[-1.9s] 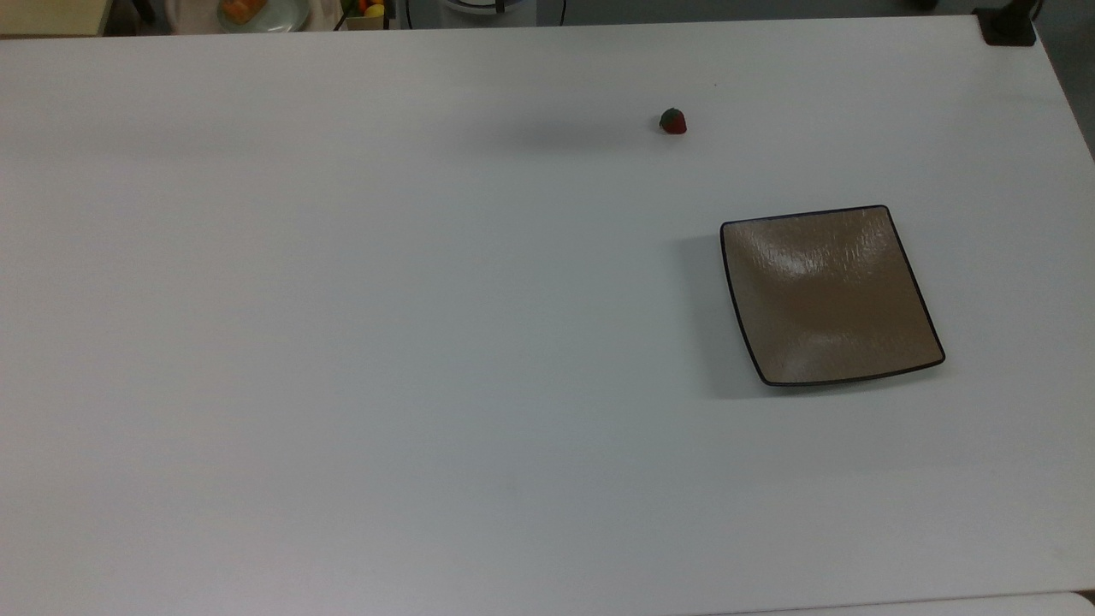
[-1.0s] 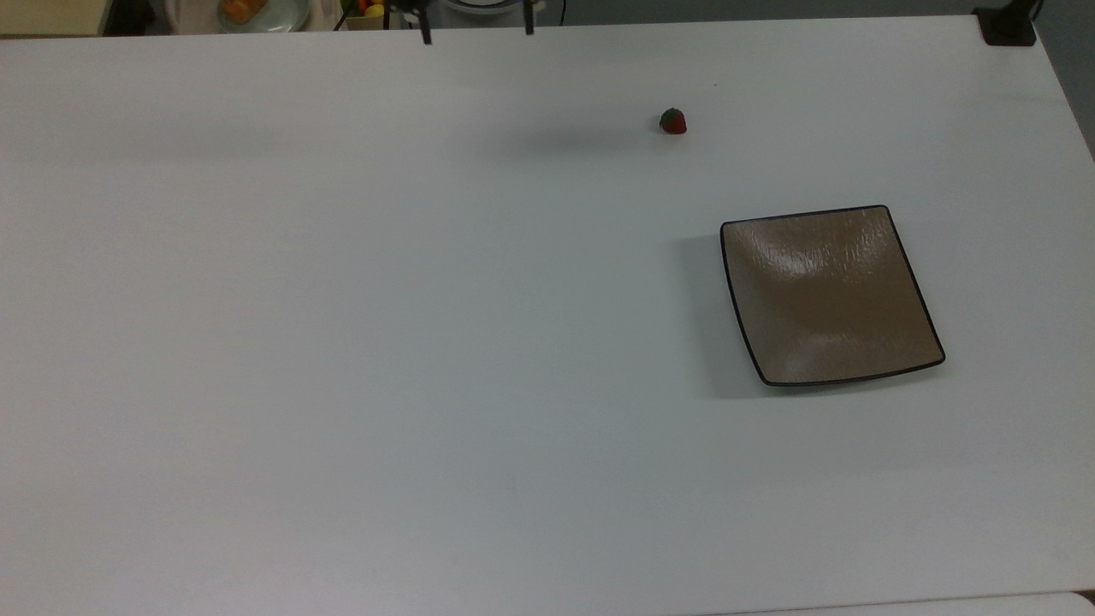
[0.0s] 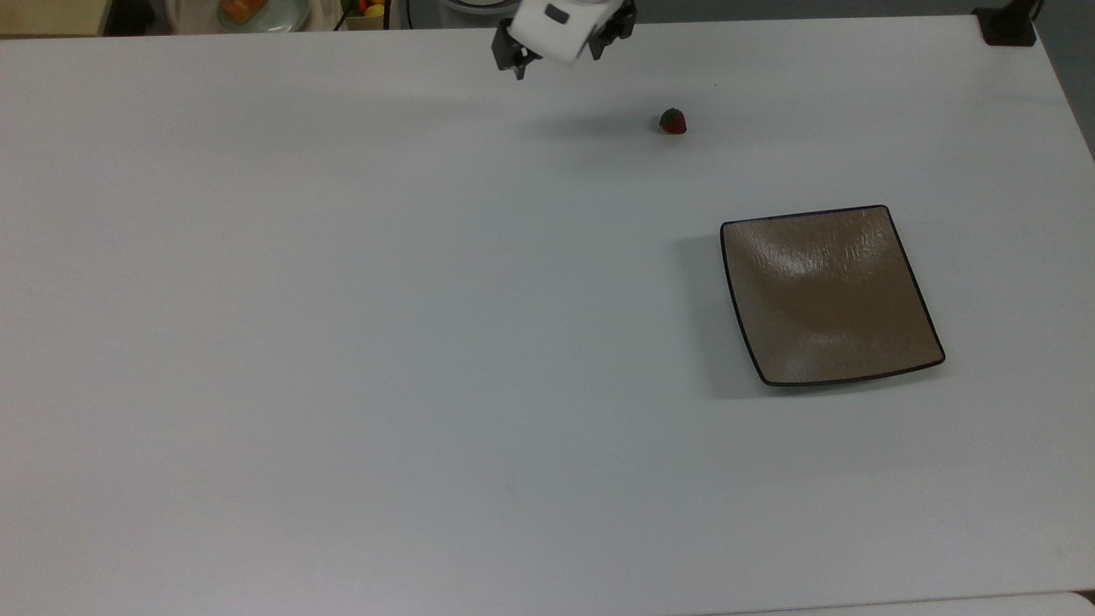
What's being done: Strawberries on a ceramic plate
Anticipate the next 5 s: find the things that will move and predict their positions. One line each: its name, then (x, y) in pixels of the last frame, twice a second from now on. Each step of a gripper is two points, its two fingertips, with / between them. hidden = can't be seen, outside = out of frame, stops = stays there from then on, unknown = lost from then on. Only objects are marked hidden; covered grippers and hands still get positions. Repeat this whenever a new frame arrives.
small red strawberry: (672, 121) (672, 121) (672, 121) (672, 121) (672, 121) (676, 125) (680, 127) (706, 135) (753, 132) (793, 129) (827, 165)
black two-finger gripper: (520, 79)/(597, 58) (582, 82)/(651, 59) (620, 100)/(684, 74) (633, 124)/(695, 95) (648, 133)/(705, 104) (659, 132)/(685, 117) (664, 134)/(687, 121) (690, 142)/(713, 128) (733, 141)/(759, 129) (770, 140)/(800, 129) (803, 177)/(835, 166)

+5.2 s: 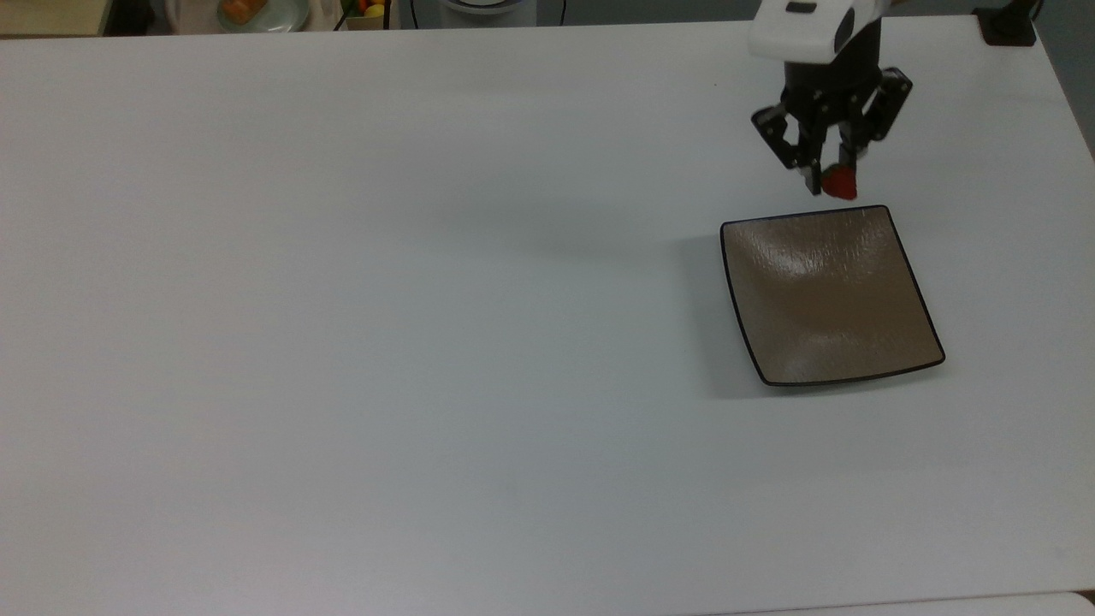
small red strawberry: (838, 181) (848, 242) (837, 275) (827, 293) (822, 308) (823, 318) stops
black two-finger gripper: (814, 193)/(847, 183) (827, 252)/(857, 240) (818, 283)/(847, 271) (808, 298)/(838, 288) (795, 310)/(841, 298) (776, 310)/(858, 289) (778, 304)/(864, 281) (738, 239)/(830, 222) (622, 109)/(724, 107) (523, 29)/(625, 43) (474, 44)/(578, 49)

